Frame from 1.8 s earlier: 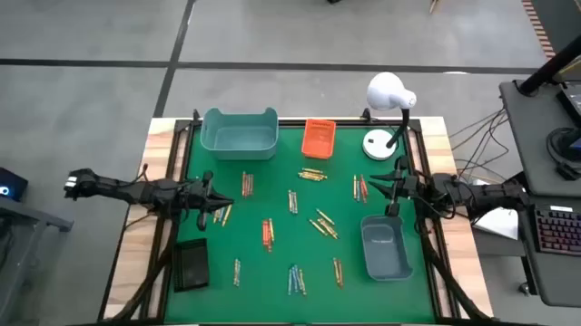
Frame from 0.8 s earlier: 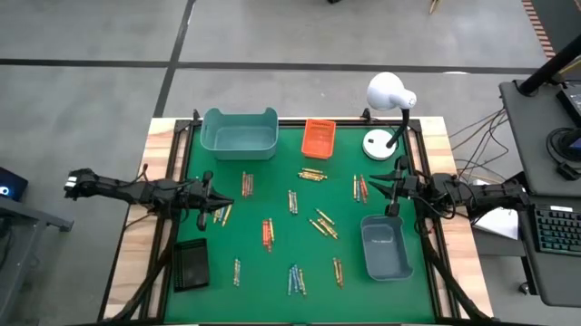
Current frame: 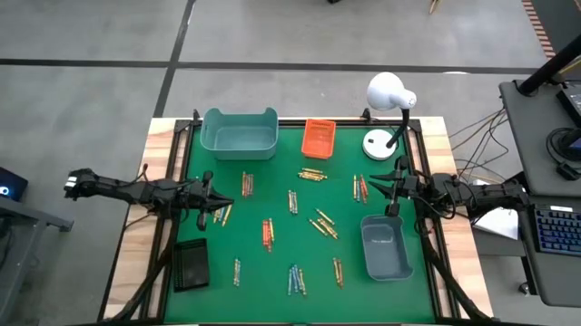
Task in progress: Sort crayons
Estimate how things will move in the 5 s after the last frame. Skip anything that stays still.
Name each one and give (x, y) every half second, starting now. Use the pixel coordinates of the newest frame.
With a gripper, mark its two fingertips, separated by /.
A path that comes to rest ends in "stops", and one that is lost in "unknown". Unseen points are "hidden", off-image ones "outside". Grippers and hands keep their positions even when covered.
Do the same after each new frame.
robot's left gripper: (234, 202)/(234, 202) (234, 202)/(234, 202) (234, 202)/(234, 202) (234, 202)/(234, 202) (223, 184)/(223, 184) (230, 179)/(230, 179) (240, 178)/(240, 178) (241, 178)/(241, 178) (237, 175)/(237, 175) stops
robot's right gripper: (365, 184)/(365, 180) (365, 184)/(365, 180) (365, 184)/(365, 180) (365, 180)/(366, 177) (371, 168)/(372, 165) (370, 162)/(371, 159) (353, 156)/(355, 153) (336, 162)/(338, 159) (316, 173)/(317, 169) (311, 183)/(311, 180) (309, 181)/(310, 178)

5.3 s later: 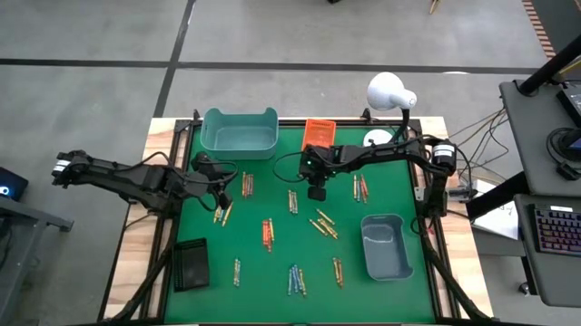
robot's left gripper: (238, 173)/(238, 173) (238, 173)/(238, 173) (237, 174)/(237, 174) (237, 174)/(237, 174) (237, 174)/(237, 174) (237, 174)/(237, 174) (242, 173)/(242, 173) (245, 172)/(245, 172) (250, 165)/(250, 165) stops
robot's right gripper: (308, 180)/(308, 177) (305, 180)/(305, 175) (309, 182)/(309, 177) (308, 180)/(308, 176) (309, 182)/(309, 179) (310, 185)/(310, 185) (309, 181)/(309, 181) (340, 203)/(340, 203) (371, 236)/(371, 236) (388, 243)/(388, 243) (378, 243)/(378, 243)

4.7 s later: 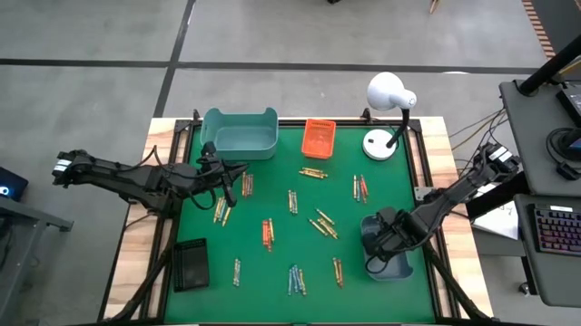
robot's left gripper: (250, 165)/(250, 165) (250, 165)/(250, 165) (250, 165)/(250, 165) (255, 172)/(255, 172) (253, 191)/(253, 191) (229, 202)/(229, 202) (229, 209)/(230, 209) stops
robot's right gripper: (384, 242)/(384, 242) (377, 244)/(378, 243) (369, 242)/(377, 239) (350, 216)/(355, 211) (331, 197)/(333, 190) (326, 185)/(328, 179) (328, 187)/(330, 181) (327, 188)/(328, 182) (317, 180)/(319, 174) (298, 148)/(301, 143) (273, 133)/(276, 129)

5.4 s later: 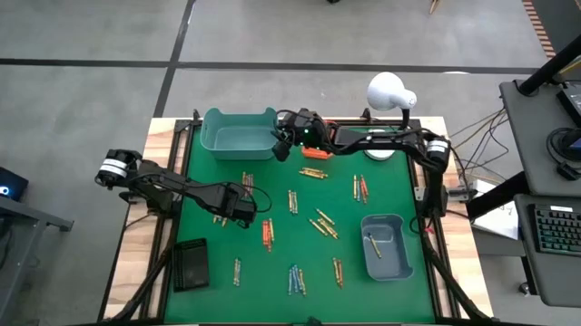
robot's left gripper: (229, 206)/(233, 209) (227, 206)/(231, 209) (229, 208)/(233, 210) (231, 209)/(234, 211) (234, 210)/(234, 210) (238, 213)/(238, 213) (215, 237)/(215, 237) (190, 262)/(190, 262) (188, 254)/(188, 254) (186, 252)/(190, 253) (208, 247)/(210, 248)
robot's right gripper: (272, 131)/(276, 127) (284, 146)/(286, 141) (286, 156)/(288, 151) (286, 157)/(288, 151) (287, 158)/(289, 152) (290, 160)/(292, 155) (290, 165)/(292, 160) (290, 167)/(291, 161) (290, 167)/(291, 161) (290, 167)/(291, 161) (289, 186)/(290, 181)

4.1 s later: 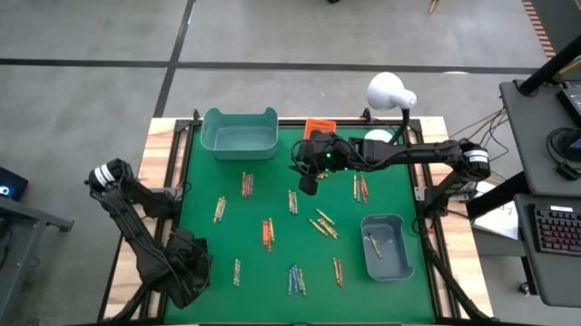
robot's left gripper: (187, 253)/(188, 253) (186, 253)/(190, 254) (215, 242)/(217, 244) (224, 230)/(224, 233) (218, 221)/(219, 223) (216, 202)/(217, 204) (220, 205)/(221, 207) (220, 197)/(222, 199) (224, 177)/(225, 179) (225, 179)/(227, 181) (227, 165)/(229, 167)
robot's right gripper: (290, 167)/(291, 161) (290, 167)/(291, 161) (292, 193)/(293, 188) (329, 203)/(331, 199) (342, 199)/(346, 195) (315, 163)/(318, 159) (360, 177)/(364, 173) (355, 180)/(360, 176) (351, 175)/(355, 171) (370, 182)/(374, 179) (352, 178)/(356, 174)

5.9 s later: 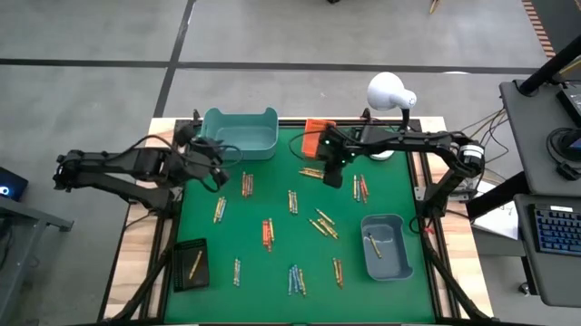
robot's left gripper: (224, 141)/(227, 145) (230, 150)/(233, 154) (234, 159)/(237, 163) (235, 163)/(238, 168) (236, 163)/(238, 168) (235, 166)/(236, 171) (235, 180)/(236, 184) (233, 180)/(234, 185) (228, 179)/(228, 183) (223, 175)/(224, 179) (226, 174)/(227, 178)
robot's right gripper: (323, 170)/(324, 165) (301, 179)/(301, 173) (295, 190)/(296, 185) (299, 212)/(301, 207) (297, 211)/(301, 208) (317, 219)/(321, 216) (338, 232)/(342, 227) (330, 218)/(334, 214) (318, 208)/(322, 204) (315, 196)/(319, 193) (318, 215)/(321, 210)

